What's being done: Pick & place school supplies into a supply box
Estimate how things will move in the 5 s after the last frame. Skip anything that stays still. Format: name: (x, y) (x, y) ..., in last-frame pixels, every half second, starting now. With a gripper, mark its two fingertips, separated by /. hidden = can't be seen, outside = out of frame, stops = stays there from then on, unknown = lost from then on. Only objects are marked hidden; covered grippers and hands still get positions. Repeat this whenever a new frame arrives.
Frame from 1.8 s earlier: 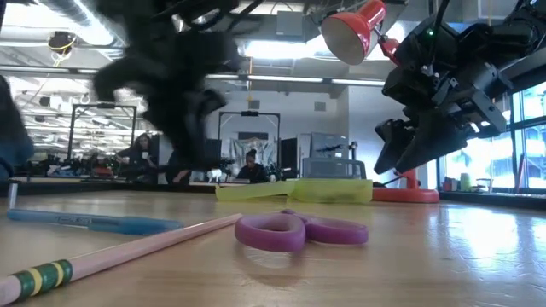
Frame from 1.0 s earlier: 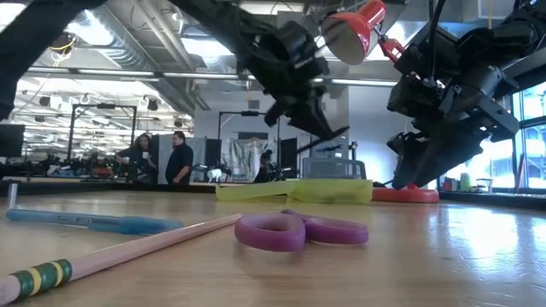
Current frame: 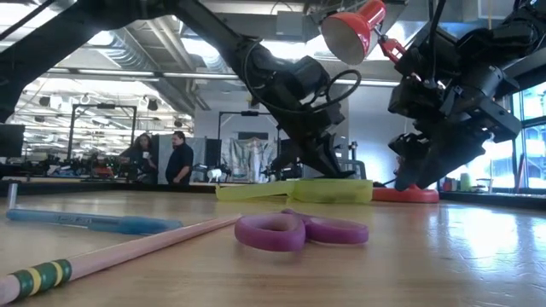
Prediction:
purple scissors: (299, 229) (299, 229) (299, 229) (299, 229) (299, 229) (299, 229) (299, 229) (299, 229) (305, 231) (334, 228) (338, 229)
robot's left gripper: (340, 174)/(338, 176) (344, 170)/(340, 175) (318, 121)/(315, 122) (249, 46)/(237, 35) (224, 68)/(219, 57) (220, 75)/(215, 64) (215, 86)/(210, 76) (212, 93)/(207, 83) (209, 98)/(204, 90) stops
robot's right gripper: (417, 188)/(398, 191) (418, 188)/(399, 192) (409, 181)/(398, 191) (394, 123)/(390, 145) (351, 55)/(355, 89) (275, 117)/(308, 144) (257, 150)/(314, 175) (276, 211)/(336, 221) (267, 233)/(325, 239) (322, 238)/(360, 233) (347, 238)/(361, 235)

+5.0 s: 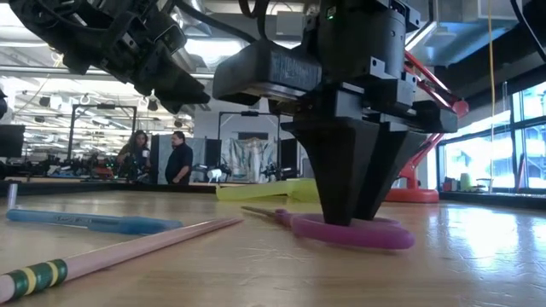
purple scissors: (338, 229) (352, 190) (337, 133) (343, 131) (335, 167) (334, 176) (336, 177) (338, 179) stops
robot's left gripper: (209, 99)/(203, 90) (209, 99)/(203, 90) (205, 105)/(200, 96) (201, 111)/(195, 104) (201, 112)/(194, 105) (200, 114)/(195, 104) (199, 115)/(195, 103) (199, 115)/(196, 103) (200, 108)/(196, 95) (208, 99)/(202, 78) (204, 91)/(195, 63)
robot's right gripper: (347, 238)/(361, 235) (361, 198)/(376, 196) (360, 127)/(369, 125) (360, 122)/(365, 121) (340, 175)/(346, 174) (334, 177)/(341, 177) (339, 178)/(345, 177) (337, 178)/(346, 177) (326, 126)/(329, 129) (361, 129)/(356, 134) (356, 129)/(351, 133)

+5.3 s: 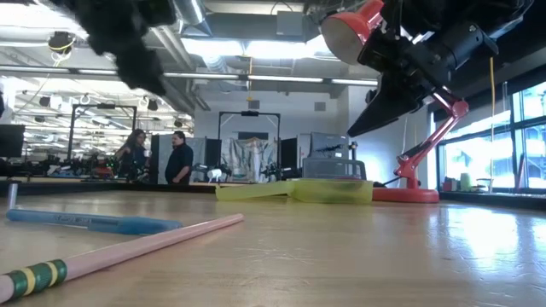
blue pen: (96, 222) (96, 222) (96, 222) (115, 221) (126, 220) stops
orange pencil with yellow eraser cap: hidden hidden hidden (44, 214) (58, 213) stops
robot's left gripper: (163, 94)/(153, 76) outside outside outside outside (214, 78)/(215, 75) outside outside outside outside outside
robot's right gripper: (352, 132)/(349, 135) (351, 133)/(348, 137) (350, 133)/(348, 137) (352, 135)/(350, 139) (357, 139)/(354, 142) (355, 68)/(340, 79) (343, 0)/(327, 16) outside/(308, 1) outside outside outside

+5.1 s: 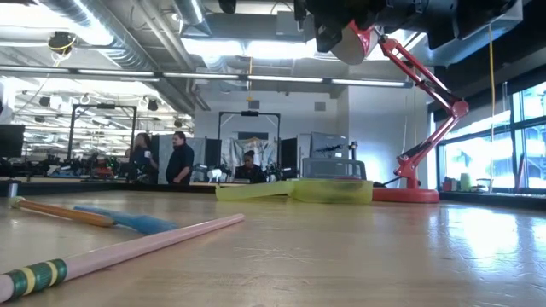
grey marker with black cap: hidden hidden hidden (322, 132) (328, 164) (329, 177) hidden hidden hidden hidden hidden
robot's left gripper: outside outside (258, 14)/(264, 11) (235, 29)/(238, 17) (235, 27)/(236, 7) (226, 43)/(227, 22) (211, 65)/(213, 48) (210, 67)/(212, 51) (110, 171)/(94, 165) (144, 172)/(126, 170) (172, 192)/(142, 194)
robot's right gripper: outside outside (301, 57)/(300, 60) (326, 141)/(327, 142) (334, 179)/(336, 179) (335, 187)/(338, 188) (329, 174)/(333, 175) (330, 167)/(334, 169) (336, 173)/(339, 174) stops

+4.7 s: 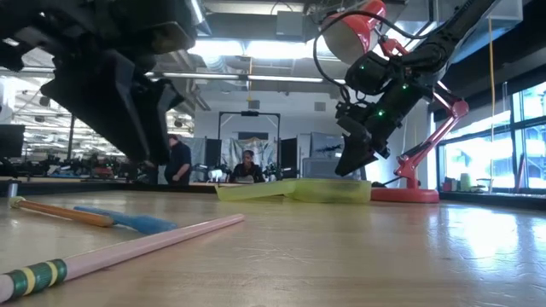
blue pen: (128, 219) (128, 219) (128, 219) (139, 207) (180, 108) (226, 28) (243, 3) (257, 10) (258, 3) (258, 3) (259, 21)
orange pencil with yellow eraser cap: (61, 212) (61, 212) (61, 212) (26, 205) (12, 202) stops
robot's left gripper: (166, 163)/(145, 160) (188, 190)/(153, 192) (162, 241)/(135, 248) (163, 237)/(159, 238) (240, 92)/(239, 92) outside outside outside outside outside outside
robot's right gripper: (337, 174)/(340, 175) (339, 176)/(343, 177) (342, 178)/(346, 180) (338, 175)/(342, 176) (312, 149)/(312, 151) (285, 75)/(281, 78) (287, 29)/(276, 38) outside/(267, 11) outside outside outside

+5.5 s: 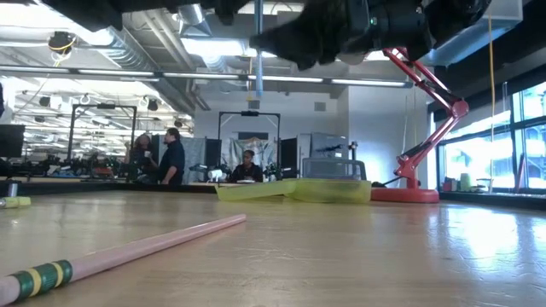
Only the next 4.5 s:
blue pen: (259, 39) (294, 93) (311, 126) (317, 145) (323, 164) hidden hidden hidden hidden hidden
robot's left gripper: outside outside (240, 47)/(238, 28) (237, 54)/(236, 34) (228, 68)/(227, 46) (200, 105)/(200, 86) (94, 160)/(102, 148) (19, 188)/(36, 188) outside/(12, 214) outside/(7, 214)
robot's right gripper: (249, 42)/(248, 43) (281, 120)/(281, 120) (317, 142)/(318, 143) (323, 170)/(325, 170) (321, 177)/(322, 178) (321, 177)/(325, 178) (319, 161)/(323, 162) (320, 161)/(324, 162) stops

